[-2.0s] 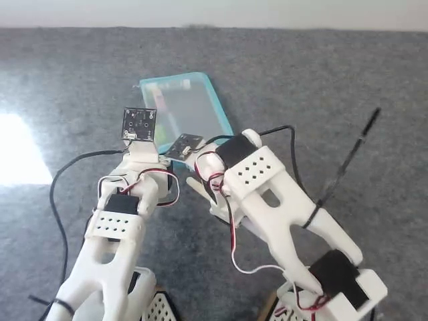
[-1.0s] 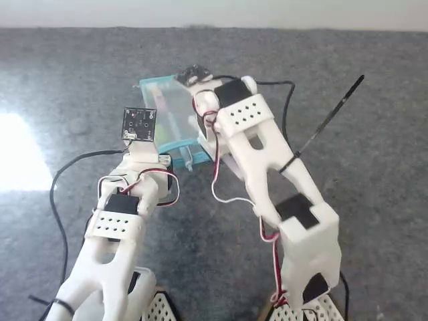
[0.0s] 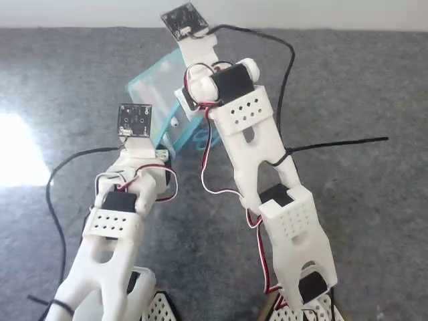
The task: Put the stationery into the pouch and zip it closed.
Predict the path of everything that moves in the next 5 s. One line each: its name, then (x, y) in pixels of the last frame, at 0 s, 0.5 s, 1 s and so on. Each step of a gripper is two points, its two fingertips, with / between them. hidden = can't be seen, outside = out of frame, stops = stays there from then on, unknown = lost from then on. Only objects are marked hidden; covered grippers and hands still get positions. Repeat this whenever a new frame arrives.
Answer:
blue-trimmed mesh zip pouch: (176, 101) (177, 117) (168, 117) (169, 124) (176, 129) (175, 119) (179, 120) (158, 96) (160, 101) (164, 106) (170, 111)
cream and lavender pen: (185, 97) (188, 116) (184, 121) (184, 127) (186, 129) (187, 121) (187, 122) (169, 97) (170, 101) (172, 104) (176, 110)
light blue pen: (162, 110) (172, 118) (171, 118) (171, 124) (174, 128) (174, 118) (178, 120) (159, 95) (161, 100) (164, 104) (169, 110)
left gripper: (155, 151)/(160, 151) (141, 135)/(147, 135) (117, 112)/(123, 112) (117, 112)/(122, 112) (134, 128)/(139, 127) (134, 118)/(140, 116) (140, 117)/(145, 115) (114, 97)/(120, 95) (121, 107)/(126, 105) (129, 117)/(134, 117) (138, 132)/(144, 133)
right gripper: (195, 107)/(201, 104) (219, 116)/(227, 111) (237, 138)/(244, 134) (245, 159)/(251, 156) (244, 160)/(251, 157) (244, 160)/(251, 157) (244, 160)/(251, 157) (244, 160)/(251, 157) (249, 163)/(257, 159) (248, 166)/(265, 156) (228, 161)/(268, 134)

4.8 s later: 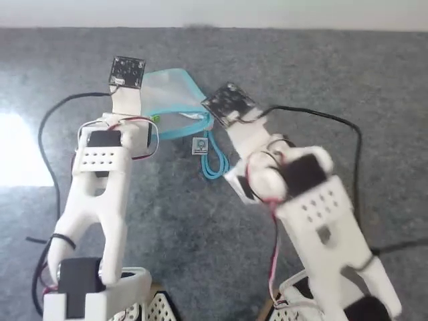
blue-trimmed mesh zip pouch: (169, 106) (171, 119) (167, 137) (163, 132) (161, 132) (161, 132) (161, 132) (167, 131) (174, 130) (181, 129) (191, 120)
cream and lavender pen: (175, 104) (178, 118) (173, 136) (171, 132) (170, 133) (170, 133) (170, 133) (174, 132) (180, 130) (185, 128) (196, 118)
light blue pen: (169, 104) (171, 118) (166, 136) (163, 131) (162, 132) (162, 132) (162, 132) (167, 131) (173, 129) (179, 128) (189, 118)
left gripper: (138, 125)/(144, 126) (138, 142)/(144, 143) (128, 153)/(133, 154) (121, 133)/(126, 134) (119, 133)/(124, 134) (119, 133)/(124, 134) (119, 134)/(124, 135) (127, 138)/(132, 139) (137, 143)/(142, 144) (146, 147)/(152, 148) (155, 137)/(160, 138)
right gripper: (235, 167)/(272, 140) (217, 152)/(261, 125) (241, 138)/(284, 117) (230, 159)/(274, 131) (213, 152)/(262, 118) (204, 146)/(249, 110) (197, 147)/(238, 108) (200, 151)/(229, 122) (204, 156)/(222, 139) (209, 160)/(215, 156) (197, 169)/(204, 164)

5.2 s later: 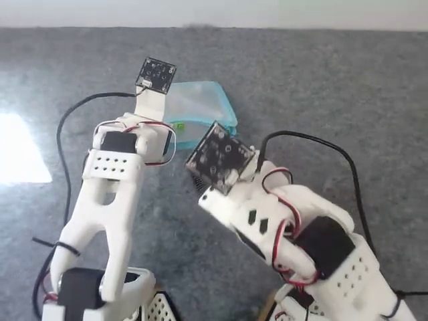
blue-trimmed mesh zip pouch: (195, 116) (209, 115) (200, 114) (200, 114) (203, 115) (207, 116) (204, 115) (198, 111) (192, 108) stops
cream and lavender pen: (200, 114) (213, 112) (204, 111) (204, 111) (205, 113) (207, 114) (203, 113) (197, 110) (190, 107) stops
light blue pen: (193, 114) (206, 112) (197, 111) (197, 111) (199, 113) (200, 114) (197, 113) (191, 110) (184, 107) stops
left gripper: (158, 132)/(164, 134) (173, 132)/(178, 134) (164, 126)/(169, 127) (164, 126)/(169, 127) (167, 129)/(173, 130) (171, 131)/(176, 132) (167, 130)/(173, 132) (160, 128)/(165, 130) (153, 126)/(158, 127) (149, 130)/(154, 132) (150, 135)/(155, 138)
right gripper: (193, 173)/(199, 167) (190, 192)/(204, 179) (217, 171)/(261, 154) (213, 162)/(249, 147) (204, 162)/(227, 152) (194, 162)/(205, 156) (198, 168)/(210, 154) (210, 178)/(232, 148) (222, 187)/(253, 142) (219, 173)/(259, 115) (209, 152)/(245, 86)

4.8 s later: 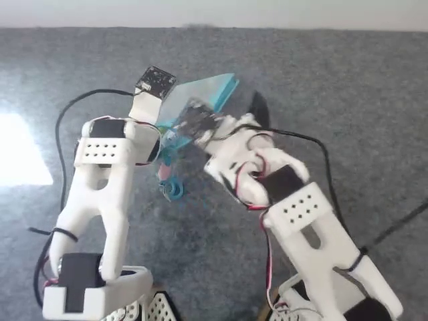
blue-trimmed mesh zip pouch: (192, 111) (195, 110) (195, 110) (194, 110) (193, 111) (193, 113) (197, 115) (194, 114) (185, 111) (185, 116) (185, 117)
cream and lavender pen: (189, 110) (193, 109) (193, 109) (192, 110) (191, 110) (191, 112) (194, 114) (190, 112) (181, 109) (179, 114) (179, 115)
light blue pen: (183, 110) (188, 108) (187, 108) (186, 109) (186, 109) (186, 111) (188, 113) (184, 111) (175, 107) (174, 112) (174, 113)
left gripper: (148, 135)/(153, 138) (152, 135)/(157, 138) (152, 135)/(157, 138) (151, 135)/(156, 138) (149, 135)/(154, 138) (148, 135)/(153, 138) (143, 133)/(152, 138) (131, 138)/(154, 144) (118, 148)/(160, 153) (171, 154)/(202, 164) (181, 146)/(187, 148)
right gripper: (211, 155)/(256, 91) (206, 148)/(228, 79) (209, 150)/(223, 84) (206, 150)/(216, 89) (204, 151)/(210, 94) (199, 142)/(201, 108) (198, 131)/(199, 121) (204, 130)/(207, 123) (211, 131)/(216, 126) (213, 139)/(218, 133) (213, 140)/(218, 135)

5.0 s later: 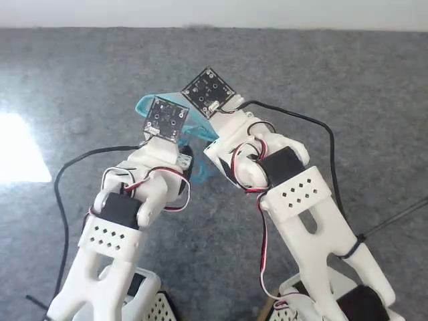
blue-trimmed mesh zip pouch: (185, 117) (190, 121) (197, 119) (210, 118) (227, 123) (228, 130) (228, 137) (229, 141) stops
cream and lavender pen: (179, 115) (184, 119) (190, 118) (202, 117) (219, 120) (220, 127) (220, 134) (220, 138) stops
light blue pen: (174, 113) (178, 118) (184, 117) (196, 116) (212, 120) (212, 127) (213, 134) (213, 138) stops
left gripper: (181, 146)/(187, 148) (146, 141)/(152, 142) (130, 139)/(136, 140) (133, 141)/(150, 143) (145, 146)/(189, 150) (145, 153)/(190, 159) (145, 160)/(191, 167) (146, 170)/(192, 179) (149, 184)/(193, 194) (151, 199)/(193, 209) (151, 199)/(193, 209)
right gripper: (213, 140)/(218, 135) (220, 149)/(226, 143) (230, 147)/(236, 142) (243, 144)/(249, 139) (258, 147)/(264, 143) (269, 166)/(276, 162) (281, 185)/(287, 181) (291, 200)/(298, 197) (299, 209)/(306, 207) (308, 218)/(314, 217) (308, 218)/(314, 217)

